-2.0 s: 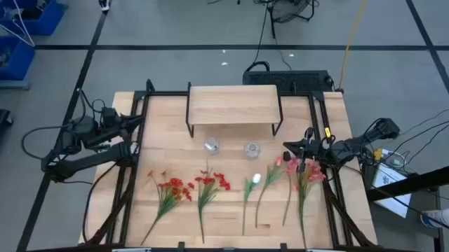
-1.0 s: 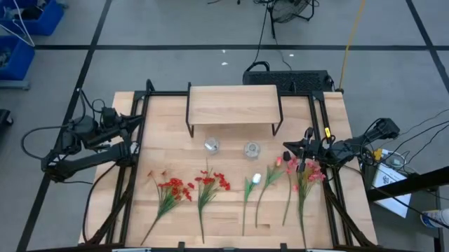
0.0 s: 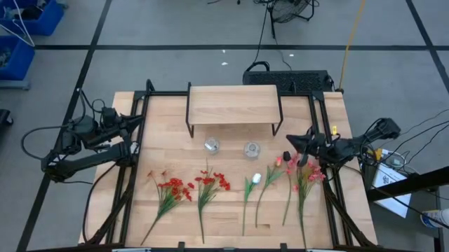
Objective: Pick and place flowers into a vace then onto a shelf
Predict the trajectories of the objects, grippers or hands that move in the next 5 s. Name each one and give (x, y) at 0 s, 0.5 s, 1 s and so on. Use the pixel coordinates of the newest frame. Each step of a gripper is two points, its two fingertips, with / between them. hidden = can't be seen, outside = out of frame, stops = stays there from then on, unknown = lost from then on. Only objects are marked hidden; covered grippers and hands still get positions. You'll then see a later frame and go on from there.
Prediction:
robot's right gripper: (285, 138)/(285, 138) (285, 125)/(285, 125) (280, 118)/(280, 118) (254, 123)/(254, 123) (270, 159)/(270, 159) (275, 188)/(278, 189) (283, 203)/(290, 204) (292, 213)/(298, 214) (298, 218)/(303, 218) stops

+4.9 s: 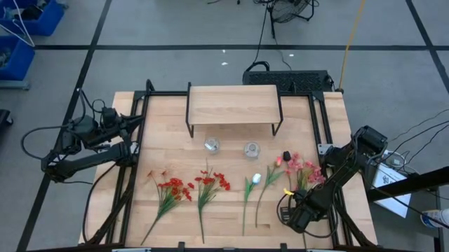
pink blossom bunch: (303, 188) (301, 188) (282, 174) (266, 161) (253, 140) (246, 118) (246, 111) (248, 112) (253, 111) (254, 113) (262, 110)
black tulip: (289, 182) (289, 182) (274, 167) stops
robot's right gripper: (298, 217)/(302, 217) (296, 213)/(296, 213) (279, 195)/(279, 195) (264, 190)/(264, 190) (253, 166)/(253, 166) (246, 139)/(246, 139) (247, 130)/(247, 130) (248, 131)/(248, 131) (251, 133)/(251, 133) (252, 135)/(252, 135) (255, 137)/(256, 137)

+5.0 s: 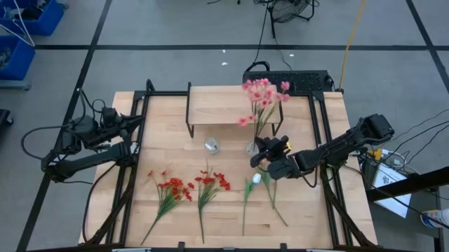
pink blossom bunch: (262, 110) (258, 110) (253, 110) (247, 118) (240, 131) (232, 145) (230, 147) stops
robot's right gripper: (255, 137)/(256, 137) (256, 134)/(259, 132) (250, 136)/(255, 133) (244, 141)/(252, 135) (244, 147)/(251, 141) (247, 148)/(253, 143) (253, 142)/(261, 138) (256, 145)/(262, 141) (262, 142)/(264, 139) (268, 171)/(271, 169) (269, 189)/(272, 186)

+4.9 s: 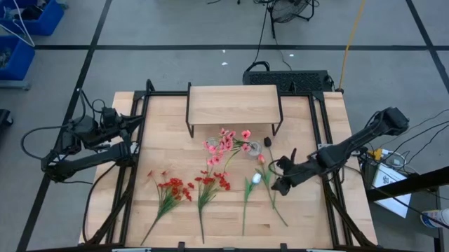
pink blossom bunch: (229, 147) (229, 147) (229, 147) (230, 148) (232, 150) (234, 152) (236, 153) (239, 154) stops
pink tulip: (269, 185) (269, 185) (270, 184) (270, 182) (270, 178) (270, 173) (268, 159) (266, 139) (265, 120) (268, 109) (266, 107)
robot's right gripper: (271, 188)/(274, 184) (260, 189)/(265, 186) (261, 187)/(266, 184) (267, 183)/(273, 180) (268, 182)/(274, 179) (268, 176)/(268, 176) (266, 158)/(266, 158) (268, 132)/(268, 132) (265, 119)/(265, 119) (267, 108)/(267, 108) (265, 106)/(265, 106)

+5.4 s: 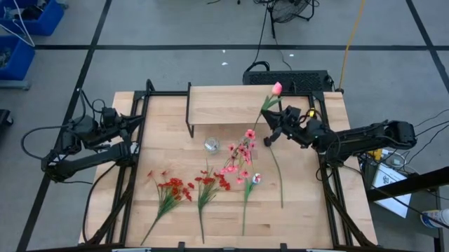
pink blossom bunch: (241, 155) (241, 155) (239, 155) (233, 148) (229, 138) (227, 135) stops
pink tulip: (266, 109) (260, 116) (254, 124) (251, 128) (252, 128) (250, 126) (244, 125) stops
robot's right gripper: (262, 109)/(262, 109) (259, 112)/(259, 112) (251, 124)/(251, 124) (248, 130)/(249, 130) (249, 131)/(249, 130) (252, 131)/(256, 127) (254, 139)/(257, 133) (263, 139)/(265, 135) (266, 144)/(271, 141) (267, 153)/(273, 151) (267, 156)/(273, 153)

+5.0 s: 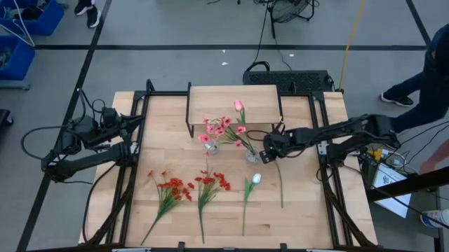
pink blossom bunch: (228, 134) (226, 134) (225, 134) (225, 134) (225, 134) (225, 134) (225, 134) (234, 138) (230, 139) (226, 141) (238, 150)
pink tulip: (243, 125) (241, 125) (241, 125) (241, 125) (241, 125) (241, 125) (241, 125) (242, 136) (240, 141) (240, 143) (253, 146)
black tulip: (277, 167) (275, 168) (274, 162) (269, 147) (265, 130) (260, 128) (252, 135) (250, 141) (251, 143) (253, 147) (257, 157)
clear glass vase: (253, 155) (251, 155) (250, 155) (250, 155) (250, 155) (250, 155) (250, 155) (257, 161) (258, 166) (258, 170) (261, 174)
robot's right gripper: (267, 156)/(273, 153) (267, 156)/(270, 155) (271, 154)/(271, 154) (265, 135)/(265, 135) (265, 119)/(265, 119) (263, 117)/(263, 117) (251, 129)/(251, 129) (246, 136)/(246, 136) (247, 136)/(247, 135) (249, 141)/(249, 141) (252, 152)/(252, 152)

